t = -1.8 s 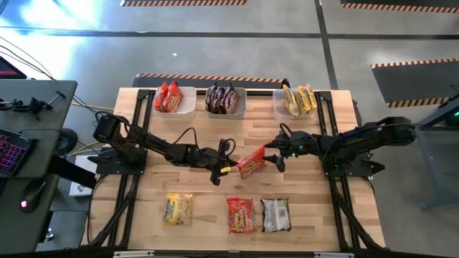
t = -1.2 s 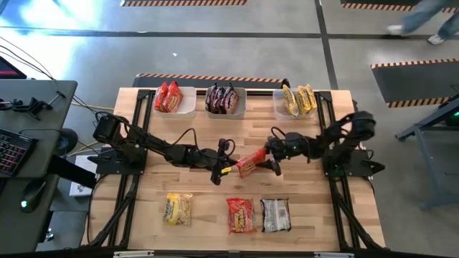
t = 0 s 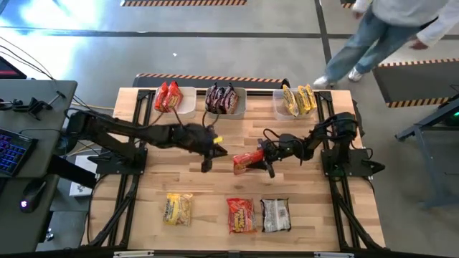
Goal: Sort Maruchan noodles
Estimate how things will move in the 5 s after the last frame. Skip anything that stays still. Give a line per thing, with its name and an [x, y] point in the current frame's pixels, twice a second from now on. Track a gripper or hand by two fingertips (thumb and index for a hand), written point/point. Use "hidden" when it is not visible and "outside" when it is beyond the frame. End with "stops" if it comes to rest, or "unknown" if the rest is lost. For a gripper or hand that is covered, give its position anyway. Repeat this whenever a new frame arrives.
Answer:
red noodle packet: [248, 161] [234, 161] [226, 159] [227, 157] [227, 156] [218, 144] [197, 116] [180, 92] [180, 89] [181, 91] [181, 93]
hand on the left: [358, 16]/[355, 19] [357, 37]/[354, 40] [356, 49]/[354, 52] outside [360, 61]/[355, 63] [357, 63]/[351, 64] [355, 63]/[349, 63] [354, 61]/[348, 62] [353, 57]/[347, 58] [363, 73]/[357, 76] [380, 104]/[375, 108]
hand on the right: [410, 42]/[410, 48] [408, 74]/[408, 79] [406, 93]/[407, 98] outside outside outside outside outside [353, 102]/[357, 113] [365, 107]/[369, 117] [386, 115]/[388, 123]
robot's left gripper: [227, 153]/[227, 154] [222, 150]/[222, 158] [224, 150]/[225, 161] [226, 154]/[226, 164] [225, 157]/[225, 161] [217, 148]/[217, 150] [196, 112]/[197, 114] [175, 91]/[177, 92] [180, 87]/[182, 88] [179, 90]/[181, 91] [181, 90]/[183, 91]
robot's right gripper: [247, 166]/[246, 162] [231, 163]/[231, 158] [225, 164]/[224, 159] [224, 163]/[223, 158] [224, 164]/[223, 158] [229, 160]/[228, 151] [240, 148]/[240, 145] [240, 148]/[240, 147] stops

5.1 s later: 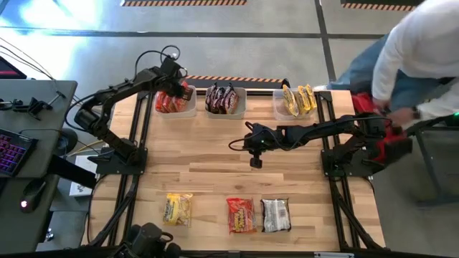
hand on the left: [384, 110]/[379, 115] outside [374, 156]/[370, 161] outside outside outside outside outside outside [373, 32]/[366, 31] outside
hand on the right: [390, 116]/[392, 125] outside outside outside outside outside outside outside outside [416, 121]/[419, 129] [378, 69]/[380, 76]
robot's left gripper: [181, 93]/[182, 93] [178, 92]/[180, 93] [175, 93]/[177, 93] [172, 93]/[176, 95] [170, 90]/[175, 93] [175, 92]/[180, 95] [177, 100]/[177, 100] [175, 94]/[175, 94] [189, 100]/[189, 100] [198, 114]/[198, 114] [200, 120]/[200, 120]
robot's right gripper: [243, 149]/[243, 149] [243, 149]/[243, 149] [243, 149]/[243, 149] [243, 149]/[243, 149] [243, 149]/[243, 149] [242, 149]/[242, 148] [242, 149]/[242, 148] [241, 147]/[241, 147] [242, 139]/[242, 139] [265, 120]/[265, 120] [284, 102]/[284, 102]

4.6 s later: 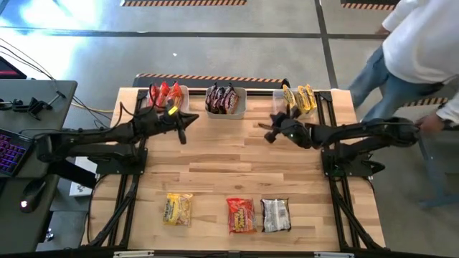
yellow noodle packet: [178, 209] [178, 209] [178, 209] [178, 209] [178, 209] [178, 209] [188, 195] [203, 188] [210, 186] stops
hand on the right: [417, 125]/[422, 134] [369, 54]/[370, 61] outside outside outside outside outside outside outside outside outside
robot's left gripper: [199, 115]/[199, 115] [200, 120]/[200, 120] [201, 125]/[201, 125] [202, 148]/[202, 148] [192, 181]/[192, 184] [186, 208]/[184, 213] [194, 207]/[194, 207] [209, 186]/[209, 186] [193, 196]/[193, 203] [203, 197]/[202, 201] [205, 197]/[205, 198]
robot's right gripper: [269, 116]/[269, 116] [287, 101]/[287, 101] [295, 99]/[295, 99] [281, 104]/[281, 104] [268, 133]/[268, 133] [268, 138]/[268, 138] [267, 141]/[267, 141] [267, 149]/[267, 149] [268, 150]/[268, 150] [267, 153]/[267, 153] [256, 166]/[256, 166]

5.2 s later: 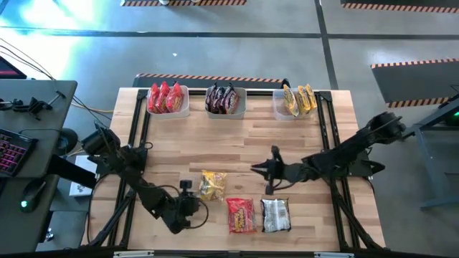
yellow noodle packet: [213, 186] [214, 185] [218, 183] [229, 178] [232, 176] [234, 176] [232, 179] [232, 177] [232, 174] [238, 168] [247, 175]
robot's left gripper: [201, 199]/[201, 204] [201, 191]/[202, 199] [204, 192]/[204, 192] [214, 185]/[214, 185] [221, 184]/[221, 184] [229, 184]/[229, 184] [232, 187]/[232, 187] [219, 187]/[219, 192] [205, 187]/[204, 190] [207, 179]/[206, 180] [222, 181]/[221, 191]
robot's right gripper: [251, 169]/[251, 168] [247, 173]/[248, 168] [246, 178]/[247, 172] [234, 190]/[237, 176] [229, 194]/[234, 180] [234, 187]/[239, 175] [237, 183]/[239, 177] [238, 181]/[240, 176] [238, 178]/[240, 174] [245, 172]/[245, 167] [254, 178]/[252, 172]

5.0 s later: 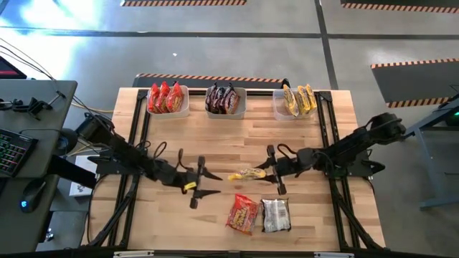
yellow noodle packet: [247, 175] [249, 179] [250, 183] [251, 183] [251, 183] [254, 190] [253, 189] [253, 189] [252, 189] [252, 189] [250, 186]
robot's left gripper: [222, 181]/[221, 191] [227, 182]/[225, 196] [227, 186]/[224, 200] [227, 187]/[224, 201] [234, 188]/[232, 202] [242, 192]/[239, 205] [241, 192]/[239, 205] [241, 192]/[239, 205] [241, 196]/[238, 211] [241, 191]/[238, 210] [240, 185]/[239, 204]
robot's right gripper: [254, 178]/[252, 172] [255, 181]/[254, 176] [257, 185]/[255, 180] [257, 186]/[255, 181] stops

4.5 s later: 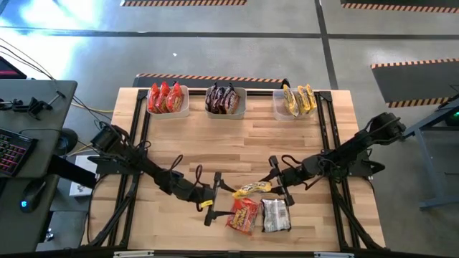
yellow noodle packet: [252, 189] [250, 186] [250, 185] [250, 186] [251, 185] [249, 181] [244, 166] [238, 146] [239, 136] stops
robot's left gripper: [241, 191]/[238, 210] [240, 185]/[239, 204] [235, 180]/[236, 198] [246, 178]/[245, 196] [246, 183]/[245, 196] [246, 181]/[246, 188] [239, 165]/[241, 171] [228, 146]/[232, 150] [228, 137]/[232, 140] [235, 138]/[238, 140] [236, 138]/[239, 141]
robot's right gripper: [259, 190]/[257, 185] [258, 189]/[257, 183] [259, 189]/[257, 184] [259, 189]/[257, 183] [259, 189]/[257, 183] [257, 184]/[255, 173] [258, 163]/[261, 151] [260, 154]/[264, 147] [252, 142]/[256, 139] [242, 136]/[247, 135] [241, 139]/[245, 139]

